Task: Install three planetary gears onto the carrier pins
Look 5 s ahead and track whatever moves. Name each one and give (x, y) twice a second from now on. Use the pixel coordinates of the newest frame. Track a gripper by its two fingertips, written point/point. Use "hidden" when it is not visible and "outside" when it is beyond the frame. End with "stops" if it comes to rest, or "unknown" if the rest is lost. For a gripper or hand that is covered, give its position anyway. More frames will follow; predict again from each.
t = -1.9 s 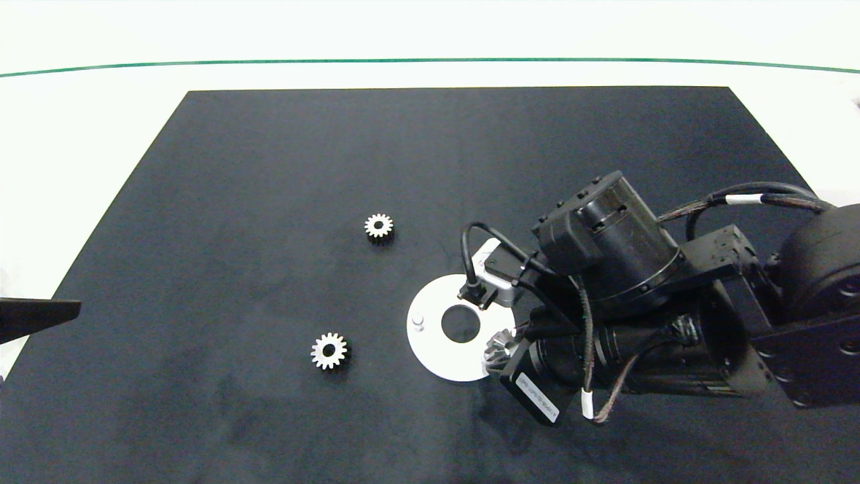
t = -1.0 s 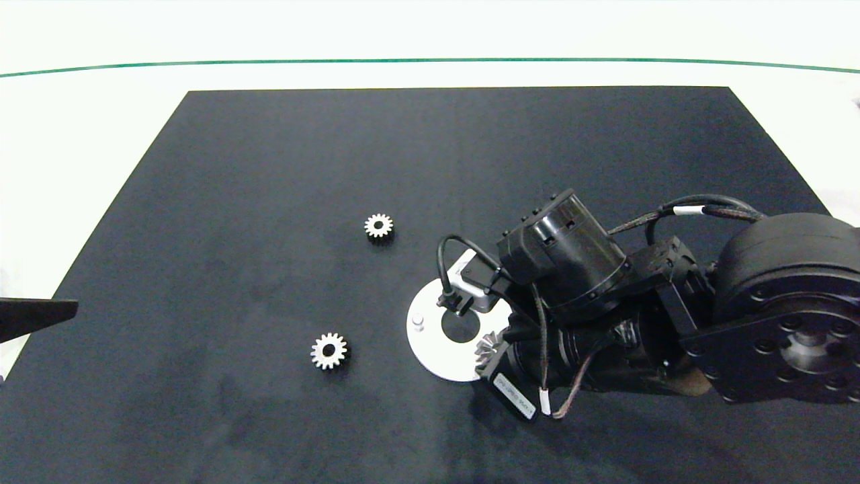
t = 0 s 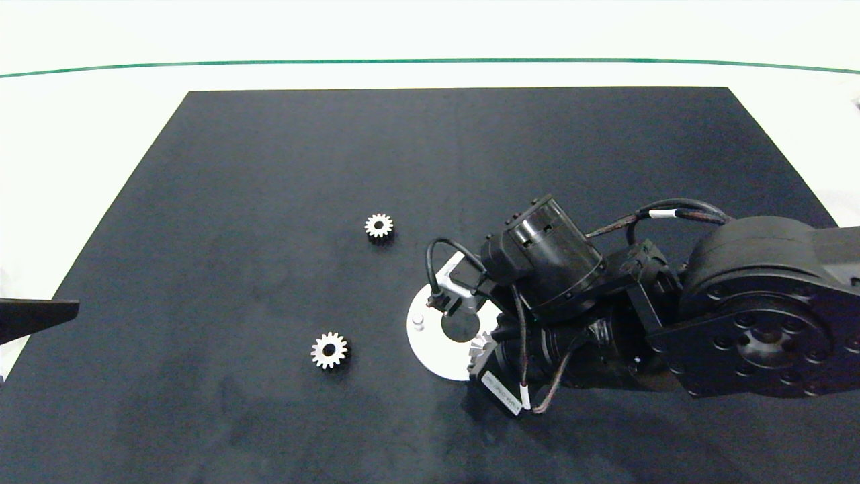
robot's left gripper: outside/(67, 303) outside/(67, 304) outside/(67, 305) outside/(68, 305) (1, 285)/(114, 301) (168, 280)/(258, 324) (294, 318)/(366, 376) (293, 321)/(353, 373) (293, 319)/(353, 368) (304, 327)/(356, 371) (316, 331)/(358, 367)
robot's right gripper: (477, 354)/(488, 339) (479, 354)/(490, 339) (460, 383)/(507, 316) (465, 375)/(514, 309) (595, 310)/(662, 253) (810, 320)/outside (854, 325)/outside outside stops

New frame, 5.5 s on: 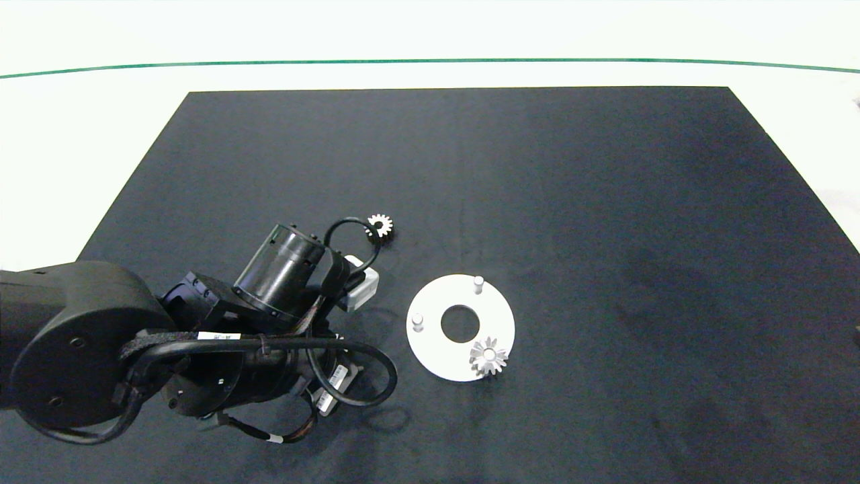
small silver gear: (329, 351) (332, 350) (339, 347) (371, 327) hidden hidden hidden hidden hidden hidden hidden
robot's left gripper: (320, 336)/(353, 365) (326, 338)/(351, 359) (330, 340)/(346, 353) (361, 314)/(378, 327) (390, 295)/(407, 309) (404, 300)/(419, 315) (411, 302)/(426, 316) stops

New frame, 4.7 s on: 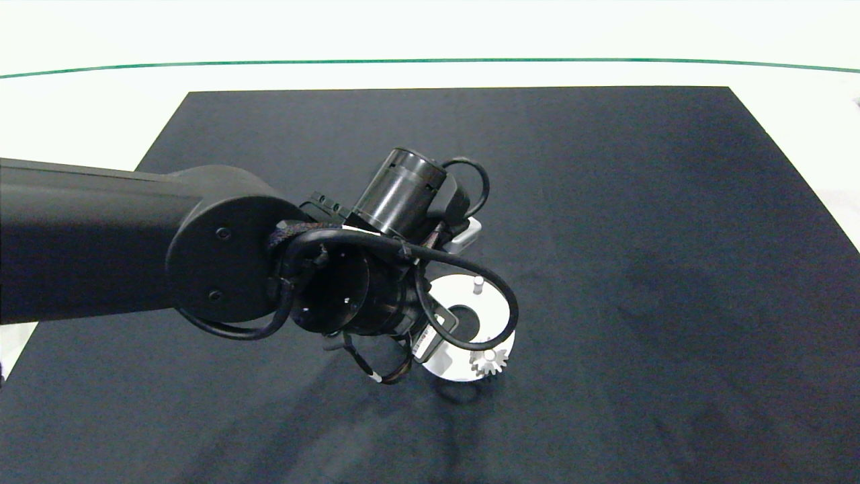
robot's left gripper: (413, 297)/(428, 311) (414, 298)/(428, 312) (408, 300)/(422, 314) (387, 282)/(444, 336) (391, 256)/(454, 303) (361, 200)/(429, 222) (346, 193)/(410, 205) (332, 198)/(394, 209) (340, 207)/(402, 218) (338, 211)/(395, 221) (340, 220)/(387, 230)

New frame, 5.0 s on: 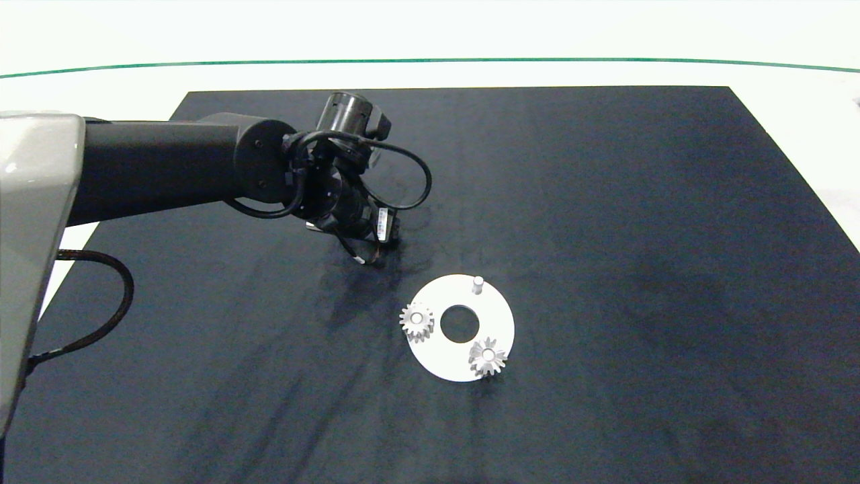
robot's left gripper: (340, 220)/(387, 230) (347, 220)/(384, 228) (355, 222)/(383, 228) (371, 225)/(391, 229) (380, 229)/(391, 232) (436, 255)/(448, 261) (468, 245)/(480, 251) (474, 266)/(485, 273) (462, 269)/(473, 276) (464, 270)/(475, 277) (475, 268)/(486, 275)

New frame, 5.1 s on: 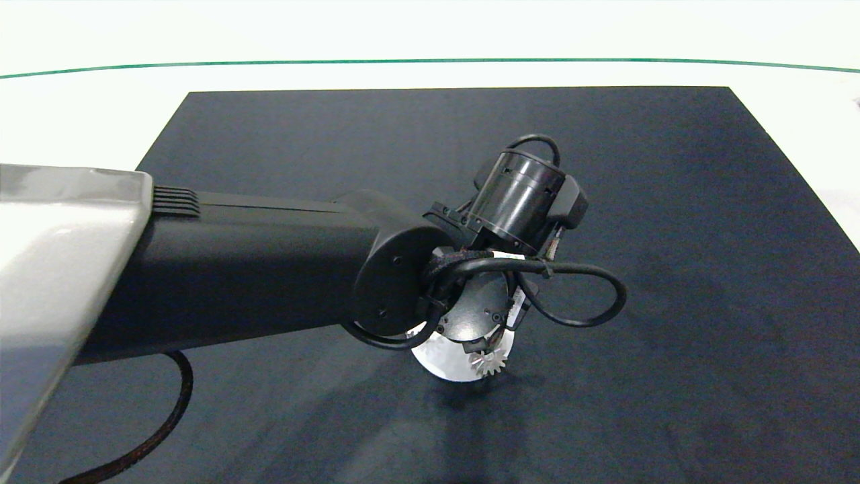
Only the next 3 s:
robot's left gripper: (476, 269)/(487, 275) (474, 269)/(485, 276) (471, 269)/(482, 276) (444, 255)/(509, 291) (442, 255)/(509, 292) (379, 204)/(461, 238) outside/(138, 174)

